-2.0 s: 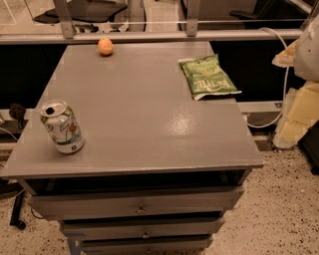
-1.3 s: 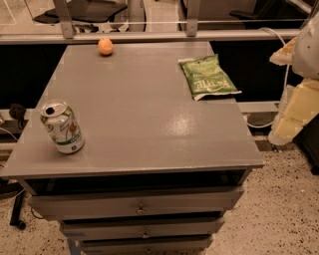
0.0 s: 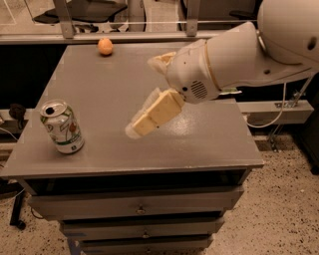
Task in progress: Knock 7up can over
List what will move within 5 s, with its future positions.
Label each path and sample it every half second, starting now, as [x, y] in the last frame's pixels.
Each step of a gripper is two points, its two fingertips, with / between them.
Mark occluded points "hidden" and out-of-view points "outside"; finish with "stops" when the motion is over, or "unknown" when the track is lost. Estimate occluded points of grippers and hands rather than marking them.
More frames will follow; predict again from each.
7up can: [62, 127] [62, 127] [62, 127] [62, 127] [62, 127] [62, 127] [61, 127] [73, 114] [85, 104] [98, 95] [111, 85]
robot gripper: [130, 133]/[150, 62] [121, 137]/[142, 67] [101, 148]/[123, 81] [78, 157]/[100, 96] [62, 156]/[84, 102] [50, 151]/[71, 108] [48, 140]/[62, 116] [62, 129]/[76, 103] [78, 120]/[88, 93] [95, 111]/[99, 84] [112, 102]/[111, 76]

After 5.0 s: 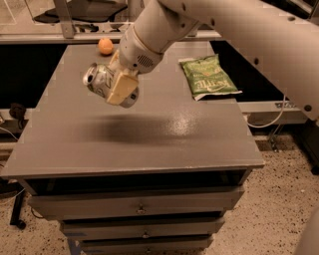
7up can: [111, 85] [119, 94] [119, 106] [110, 116] [106, 118] [105, 115] [104, 113] [104, 112] [103, 108] [102, 102] [102, 95]
robot gripper: [112, 102]/[111, 76] [122, 110]/[117, 84] [122, 123]/[117, 97] [114, 132]/[110, 106] [112, 140]/[105, 105] [114, 146]/[101, 98] [116, 152]/[97, 91] [117, 151]/[98, 91] [120, 141]/[105, 82] [124, 131]/[115, 72] [130, 127]/[127, 68]

